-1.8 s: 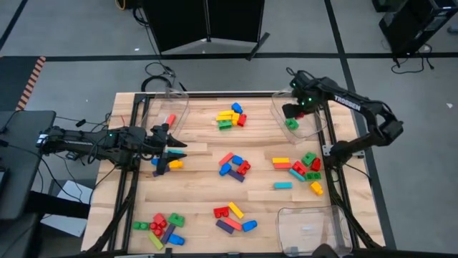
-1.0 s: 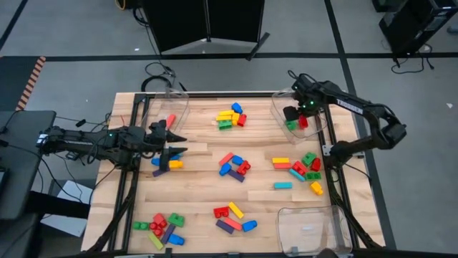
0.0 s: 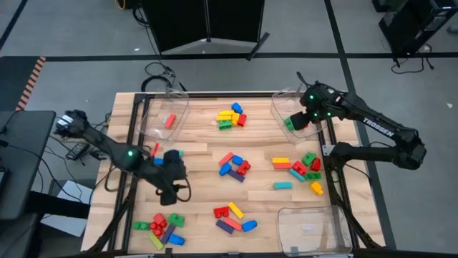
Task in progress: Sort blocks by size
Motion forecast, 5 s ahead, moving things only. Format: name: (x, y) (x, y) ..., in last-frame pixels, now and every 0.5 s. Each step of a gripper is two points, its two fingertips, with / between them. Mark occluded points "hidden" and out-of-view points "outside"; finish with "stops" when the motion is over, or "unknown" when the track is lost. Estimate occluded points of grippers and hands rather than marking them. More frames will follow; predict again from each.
green toy brick: (176, 220) (176, 220) hidden hidden hidden hidden (205, 169) (222, 138) (245, 100) (252, 92) (253, 92)
robot's left gripper: (187, 178)/(187, 187) (181, 204)/(180, 214) (175, 212)/(173, 222) (175, 214)/(173, 223) (177, 213)/(176, 222) (178, 211)/(177, 219) (195, 174)/(197, 181) (229, 117)/(233, 124) (247, 98)/(249, 104) (255, 95)/(256, 101) (254, 96)/(255, 101)
robot's right gripper: (295, 121)/(301, 118) (295, 122)/(300, 118) (295, 122)/(300, 118) (295, 122)/(300, 118) (294, 121)/(299, 117) (294, 121)/(300, 117) (291, 122)/(296, 119) (282, 116)/(285, 112) (267, 100)/(268, 95) (250, 97)/(253, 89) (250, 96)/(253, 87)

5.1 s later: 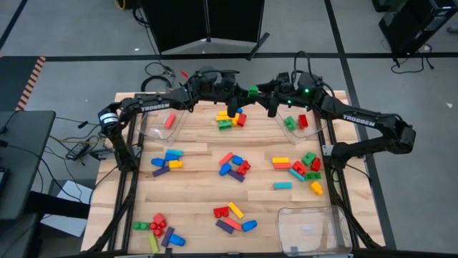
green toy brick: (253, 92) (255, 94) (255, 95) (255, 95) (259, 92) (266, 89) hidden (290, 114) (288, 116) (288, 116) (283, 107)
robot's left gripper: (254, 96)/(255, 101) (257, 99)/(257, 104) (258, 101)/(258, 106) (257, 99)/(258, 105) (256, 95)/(257, 105) (244, 85)/(244, 93) (228, 86)/(232, 95) (228, 85)/(232, 94) (228, 85)/(232, 94) (228, 85)/(232, 94) (226, 82)/(231, 92)
robot's right gripper: (249, 96)/(252, 88) (249, 96)/(250, 88) (245, 97)/(246, 91) (245, 97)/(246, 91) (248, 92)/(249, 86) (265, 87)/(270, 84) (282, 101)/(288, 101) (282, 114)/(290, 113) (283, 114)/(290, 113) (284, 113)/(291, 112) (282, 112)/(294, 111)

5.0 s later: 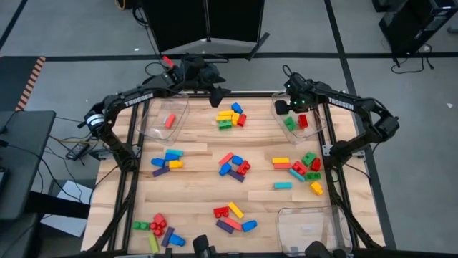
robot's left gripper: (226, 82)/(231, 92) (224, 88)/(229, 99) (203, 97)/(211, 107) (176, 134)/(187, 142) (161, 161)/(174, 168) (160, 176)/(173, 182) (194, 178)/(201, 190) (217, 189)/(219, 203) (222, 199)/(223, 213) (221, 205)/(222, 218) (216, 199)/(216, 206)
robot's right gripper: (282, 112)/(294, 111) (286, 101)/(297, 102) (288, 111)/(298, 110) (287, 128)/(295, 125) (286, 132)/(293, 127) stops

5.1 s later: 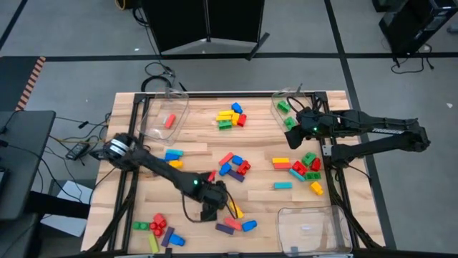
red toy brick: hidden hidden (254, 123) (257, 110) (260, 110) (261, 110) (264, 106) (271, 104) (286, 114) (295, 121) (292, 123)
robot's left gripper: (214, 193)/(214, 200) (239, 154)/(241, 161) (254, 121)/(254, 121) (258, 113)/(258, 114) (260, 119)/(259, 119) (260, 118)/(260, 119) (259, 110)/(260, 116) (247, 90)/(249, 97) (243, 87)/(245, 94) (240, 87)/(242, 95) (238, 87)/(240, 95)
robot's right gripper: (285, 134)/(292, 129) (285, 135)/(292, 130) (283, 124)/(290, 120) (260, 117)/(264, 110) (253, 114)/(259, 102) (252, 109)/(255, 103) (253, 106)/(256, 101) (266, 99)/(270, 95) (285, 107)/(290, 106) (287, 118)/(297, 117) (290, 112)/(300, 111)

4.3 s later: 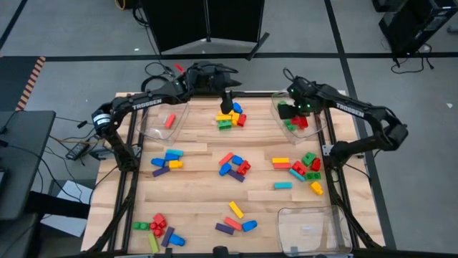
red toy brick: (296, 120) (293, 122) (291, 124) stops
robot's left gripper: (242, 85)/(244, 93) (238, 87)/(240, 94) (238, 87)/(240, 95) (230, 94)/(232, 102) (216, 119)/(219, 126) (216, 142)/(218, 149) (215, 149)/(218, 157) stops
robot's right gripper: (288, 116)/(295, 116) (288, 116)/(299, 114) (292, 110)/(301, 109) (287, 124)/(293, 120) (282, 162)/(284, 155) (283, 173)/(285, 166) (287, 181)/(288, 172) (287, 191)/(287, 178) (288, 192)/(288, 180) (287, 192)/(287, 183) (287, 190)/(287, 185)

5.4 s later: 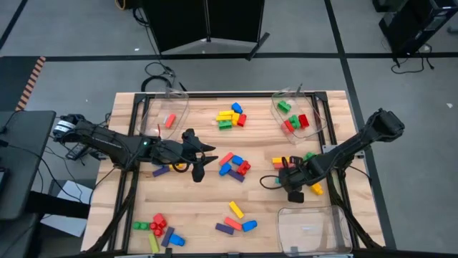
teal bar block: (283, 181) (263, 158) (243, 136) (225, 115) (218, 105) (217, 102) (217, 102) (212, 102) (198, 100) (165, 110) (163, 118)
robot's left gripper: (216, 149)/(218, 157) (216, 147)/(219, 155) (215, 128)/(219, 134) (214, 107)/(218, 110) (214, 100)/(217, 102) (219, 98)/(222, 100) (219, 97)/(220, 97) (220, 97)/(221, 98) (197, 93)/(198, 94) (167, 104)/(169, 104) (164, 113)/(168, 114)
robot's right gripper: (287, 185)/(287, 180) (278, 172)/(279, 167) (249, 138)/(252, 133) (222, 118)/(225, 113) (217, 110)/(221, 105) (217, 108)/(220, 104) (218, 108)/(221, 103) (217, 112)/(223, 102) (239, 118)/(247, 107) (246, 123)/(254, 115) (243, 123)/(252, 117)

